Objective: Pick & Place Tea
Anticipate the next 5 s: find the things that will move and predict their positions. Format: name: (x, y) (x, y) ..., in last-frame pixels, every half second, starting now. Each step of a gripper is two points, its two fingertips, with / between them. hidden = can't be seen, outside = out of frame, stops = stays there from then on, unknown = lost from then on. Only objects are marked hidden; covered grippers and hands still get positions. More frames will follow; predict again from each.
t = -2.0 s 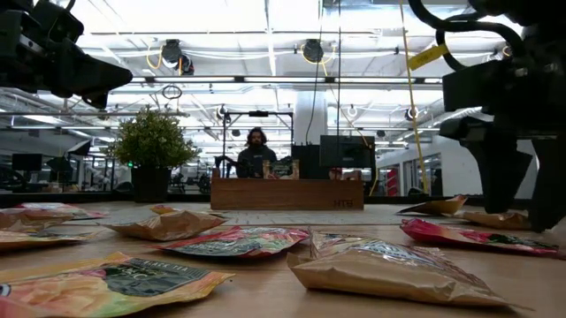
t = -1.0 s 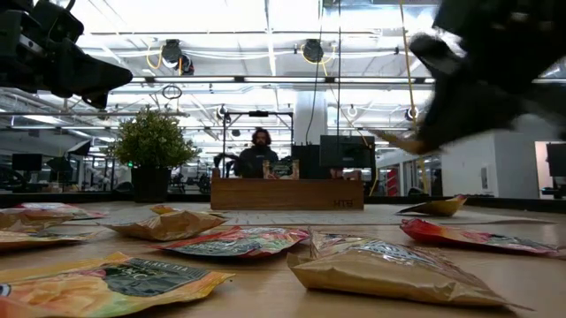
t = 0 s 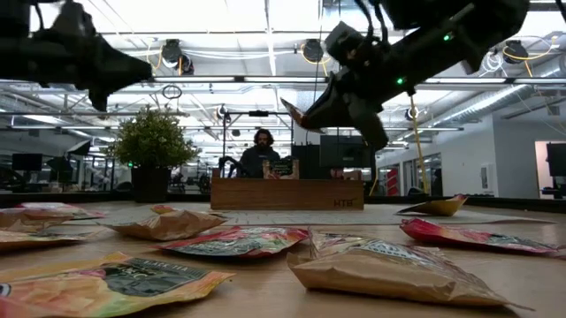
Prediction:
brown tea packet: (302, 117) (279, 112) (278, 110) (276, 102) (269, 101) (264, 105) (272, 128) (280, 150) (284, 169) (284, 179) (284, 183)
robot's left gripper: (157, 73)/(156, 68) (238, 76)/(242, 60) (265, 103)/(275, 90) (265, 103)/(275, 86) (267, 103)/(274, 93) (265, 92)/(265, 92) (286, 123)/(286, 123) (289, 140)/(289, 140) (287, 164)/(287, 164) (284, 166)/(283, 167) (287, 155)/(287, 161)
robot's right gripper: (301, 126)/(301, 125) (279, 126)/(279, 125) (279, 122)/(279, 121) (276, 113)/(276, 112) (274, 111)/(274, 110) (272, 115)/(276, 111) (323, 110)/(326, 109) (354, 99)/(357, 98) (355, 99)/(357, 99) stops

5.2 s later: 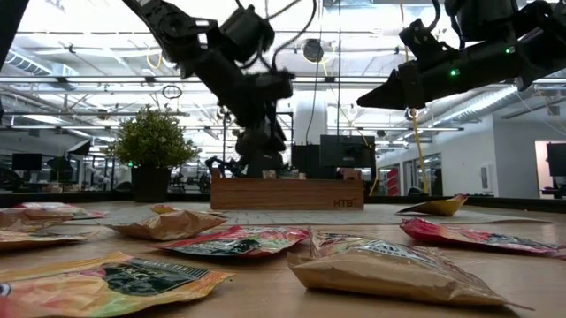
robot's left gripper: (288, 137)/(288, 146) (294, 133)/(294, 133) (294, 177)/(294, 177) (288, 182)/(288, 182) (283, 196)/(283, 196) (283, 195)/(283, 195) (285, 188)/(285, 188) (284, 185)/(284, 186) (288, 184)/(287, 186) (290, 118)/(290, 119) (245, 72)/(242, 69)

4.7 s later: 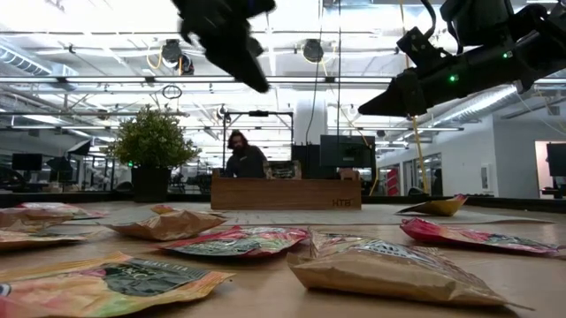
brown tea packet: (166, 225) (166, 225) (166, 225) (166, 225) (166, 225) (165, 225) (158, 225) (154, 225) (154, 225) (154, 224) (159, 222)
brown Ahmad tea packet: (394, 271) (394, 271) (394, 271) (394, 271) (382, 270) (308, 275) (229, 263) (205, 253) (205, 253) (216, 256) (223, 258)
red tea packet: (237, 242) (237, 242) (237, 242) (237, 242) (236, 242) (225, 238) (211, 236) stops
yellow tea packet: (102, 286) (102, 286) (102, 286) (102, 286) (102, 286) (84, 286) (54, 283) (42, 281) stops
robot's left gripper: (267, 91)/(265, 90) (230, 60)/(224, 54) (211, 72)/(208, 65) (211, 77)/(208, 68) (210, 80)/(207, 71) (210, 86)/(208, 78) (207, 95)/(205, 88) (206, 97)/(205, 87) (198, 113)/(190, 103) (185, 163)/(177, 174) (154, 200)/(142, 217)
robot's right gripper: (357, 112)/(359, 112) (353, 75)/(351, 77) (411, 87)/(371, 91) (463, 272)/(365, 233) (522, 315)/(376, 250) outside/(325, 285) (329, 314)/(325, 312) (235, 196)/(230, 194) (317, 172)/(308, 170) (387, 107)/(380, 108) (413, 75)/(406, 79)

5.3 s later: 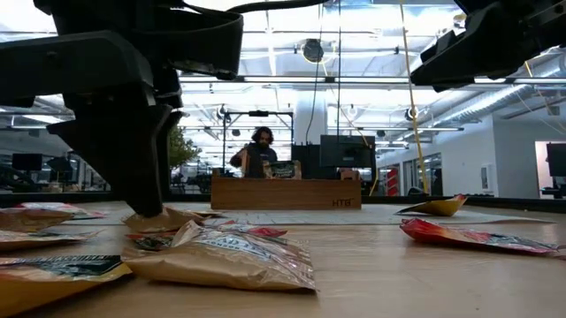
brown tea packet: (164, 221) (166, 222) (159, 191) (203, 173) (261, 159) (277, 173) (281, 179) (283, 181) stops
robot's left gripper: (162, 203)/(151, 218) (166, 230)/(158, 246) (143, 223)/(142, 224) (275, 90)/(275, 92) (288, 143)/(288, 144) (284, 165)/(286, 170) (284, 161)/(288, 174) (291, 118)/(297, 134) (296, 153)/(296, 153) (291, 176)/(291, 176) (287, 183)/(287, 183)
robot's right gripper: (414, 76)/(408, 80) (415, 75)/(408, 79) (414, 76)/(408, 80) (412, 75)/(407, 77) (413, 78)/(408, 79) (413, 77)/(408, 79) (413, 77)/(408, 79) (413, 77)/(408, 79) (415, 82)/(410, 84) (411, 88)/(407, 89) (412, 90)/(407, 91)

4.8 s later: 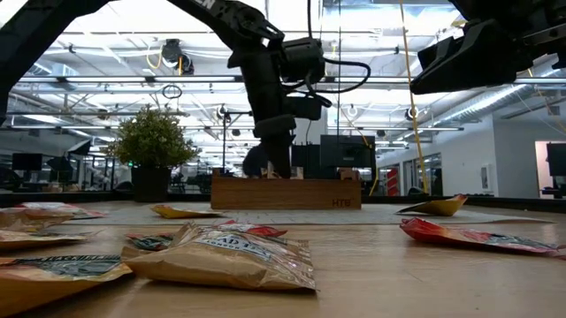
brown tea packet: (283, 182) (283, 186) (279, 187) (277, 186) (276, 185) (277, 183) (277, 184) (277, 186) (274, 187) (271, 187) (267, 187)
wooden tea box: (286, 193) (286, 193) (284, 193) (282, 193) (280, 193) (280, 193) (280, 193) (280, 193) (277, 193) (272, 193) (268, 193)
robot's left gripper: (288, 179)/(288, 179) (284, 200)/(284, 200) (278, 195)/(278, 195) (277, 183)/(277, 184) (278, 171)/(278, 172) (285, 154)/(285, 155) (290, 175)/(290, 175) (287, 194)/(287, 194) (285, 200)/(285, 200) (281, 199)/(281, 200) (272, 195)/(272, 195)

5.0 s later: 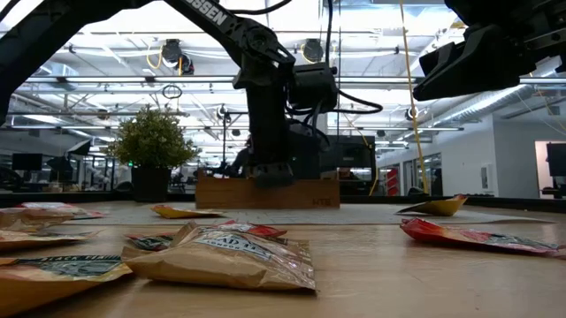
brown tea packet: (25, 221) (25, 221) (25, 221) (25, 221) (25, 221) (25, 221) (25, 221) (25, 221) (25, 216) (12, 212) (153, 113)
orange tea packet: (34, 240) (34, 240) (34, 240) (34, 240) (34, 240) (34, 240) (34, 240) (34, 240) (25, 228) (11, 238) (16, 240)
robot's left gripper: (272, 195)/(272, 195) (281, 192)/(281, 193) (289, 188)/(289, 189) (298, 157)/(298, 158) (270, 78)/(269, 78) (87, 117)/(83, 118) (17, 180)/(46, 177) outside/(20, 198) outside outside (107, 131)/(108, 130)
robot's right gripper: (415, 96)/(410, 98) (415, 96)/(410, 98) (415, 96)/(410, 98) (415, 97)/(410, 98) (419, 103)/(414, 105) (420, 105)/(415, 107) (414, 92)/(409, 94) (409, 82)/(405, 83) (410, 83)/(406, 85) (410, 83)/(405, 85) (393, 70)/(389, 73)

